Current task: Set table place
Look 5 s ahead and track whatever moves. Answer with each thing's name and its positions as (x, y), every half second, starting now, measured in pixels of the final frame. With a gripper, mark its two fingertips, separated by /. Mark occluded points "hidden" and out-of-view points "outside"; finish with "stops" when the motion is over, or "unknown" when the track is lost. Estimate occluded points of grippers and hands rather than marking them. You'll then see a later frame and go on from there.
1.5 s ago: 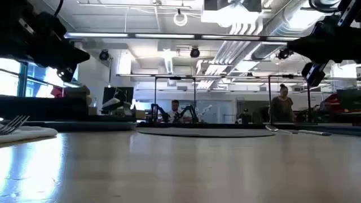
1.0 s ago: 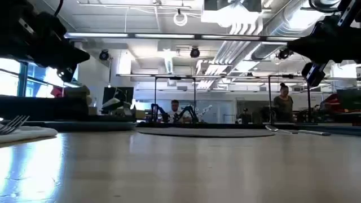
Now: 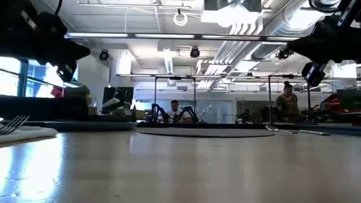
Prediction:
silver fork: (8, 127) (8, 127) (8, 127) (9, 126) (12, 112) (16, 123) (16, 118) (116, 118) (241, 120) (340, 123) (339, 133)
left gripper: (90, 51)/(87, 53) outside outside outside outside outside outside outside outside (350, 121)/(345, 126) (338, 110)/(326, 128)

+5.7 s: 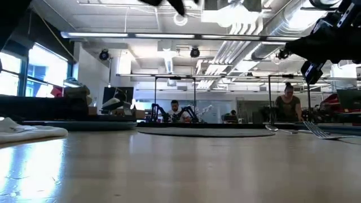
white cloth napkin: (25, 133) (25, 133) (25, 133) (24, 133) (80, 109) (220, 48) (173, 99) (182, 95) (187, 94) (228, 98) (252, 97)
left gripper: (199, 3)/(183, 15) outside outside outside outside outside (146, 50)/(143, 52) (169, 30)/(166, 34) (173, 22)/(171, 27) (156, 31)/(153, 43) (189, 116)/(185, 121)
right gripper: (285, 45)/(287, 48) (281, 46)/(282, 50) (281, 46)/(282, 50) (281, 46)/(282, 50) (283, 43)/(285, 47) (289, 34)/(291, 38) (278, 36)/(280, 40) (227, 22)/(235, 25) (181, 33)/(190, 39) (232, 53)/(235, 55) (258, 52)/(262, 54)

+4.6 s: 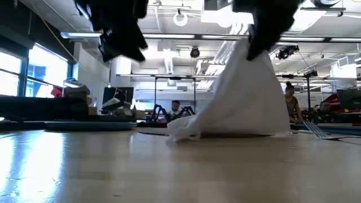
white cloth napkin: (243, 100) (254, 96) (238, 99) (225, 101) (223, 101) (221, 114) (249, 97) (273, 87) (284, 86) (259, 62) (213, 50)
left gripper: (147, 47)/(144, 60) (199, 134)/(195, 136) (191, 73)/(187, 77) (189, 22)/(186, 27) (205, 16)/(202, 22) (204, 5)/(201, 12) (219, 14)/(214, 24) (229, 27)/(221, 37) (234, 54)/(225, 61) (239, 77)/(231, 82) outside
right gripper: (247, 58)/(250, 61) (261, 50)/(265, 52) (298, 76)/(308, 72) (305, 78)/(319, 74) (209, 3)/(215, 21) (225, 48)/(228, 51) outside outside outside outside outside

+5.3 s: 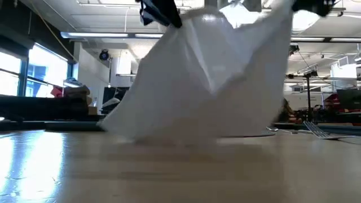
white cloth napkin: (206, 82) (240, 123) (234, 131) (234, 131) (243, 131) (278, 116) (285, 113) (274, 125) (261, 133) (250, 129) (239, 124)
left gripper: (182, 24)/(178, 28) (170, 53)/(166, 56) (159, 55)/(155, 57) (146, 53)/(141, 55) (149, 51)/(143, 54) (205, 44)/(196, 60) (240, 94)/(227, 108) (222, 119)/(212, 127) (194, 118)/(186, 122) (168, 94)/(162, 96) (170, 52)/(166, 55)
right gripper: (292, 8)/(295, 11) (354, 82)/(360, 85) (360, 93)/(360, 96) (360, 107)/(360, 110) (345, 96)/(350, 98) (313, 38)/(318, 39) (304, 24)/(308, 25) (303, 23)/(307, 25) (302, 23)/(307, 25) (301, 23)/(305, 25) (314, 50)/(328, 53)

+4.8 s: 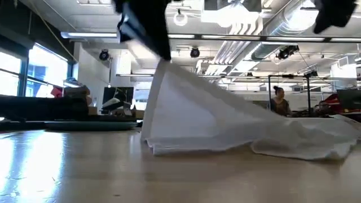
white cloth napkin: (234, 120) (246, 130) (252, 136) (252, 136) (252, 136) (253, 135) (256, 131) (252, 129) (248, 128) (247, 134) (247, 134)
left gripper: (171, 59)/(167, 61) (169, 42)/(166, 45) (166, 28)/(162, 31) (160, 18)/(156, 22) (157, 15)/(153, 17) (154, 10)/(150, 13) (155, 9)/(150, 12) (180, 28)/(176, 30) (206, 46)/(202, 49) (216, 71)/(204, 69) (204, 92)/(195, 96)
right gripper: (314, 32)/(319, 33) (315, 79)/(342, 82) (317, 120)/(345, 122) (310, 121)/(318, 123) (297, 106)/(312, 110) (287, 115)/(309, 120) (270, 96)/(274, 98) (259, 78)/(263, 81) (248, 61)/(252, 63) (239, 46)/(244, 48) (303, 96)/(309, 98)

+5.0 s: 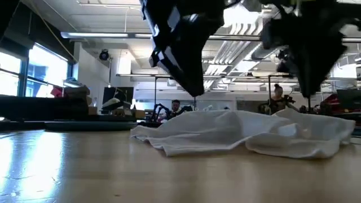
white cloth napkin: (247, 134) (247, 134) (249, 132) (230, 121) (222, 132) (217, 139) (224, 140) (227, 141) (227, 140) (220, 135) (211, 134)
left gripper: (204, 92)/(195, 96) (200, 130)/(194, 133) (177, 110)/(173, 112) (143, 57)/(138, 60) (117, 70)/(111, 72) (101, 70)/(95, 71) (138, 70)/(131, 74) (159, 86)/(153, 89) (156, 86)/(149, 89) (129, 75)/(123, 77) (112, 73)/(107, 74)
right gripper: (303, 96)/(309, 98) (334, 141)/(348, 142) (344, 112)/(351, 113) (357, 94)/(360, 96) (359, 117)/(360, 119) (360, 124)/(360, 127) (360, 103)/(360, 106) (360, 99)/(360, 101) (360, 95)/(360, 97) (360, 104)/(360, 107) (360, 109)/(360, 112)

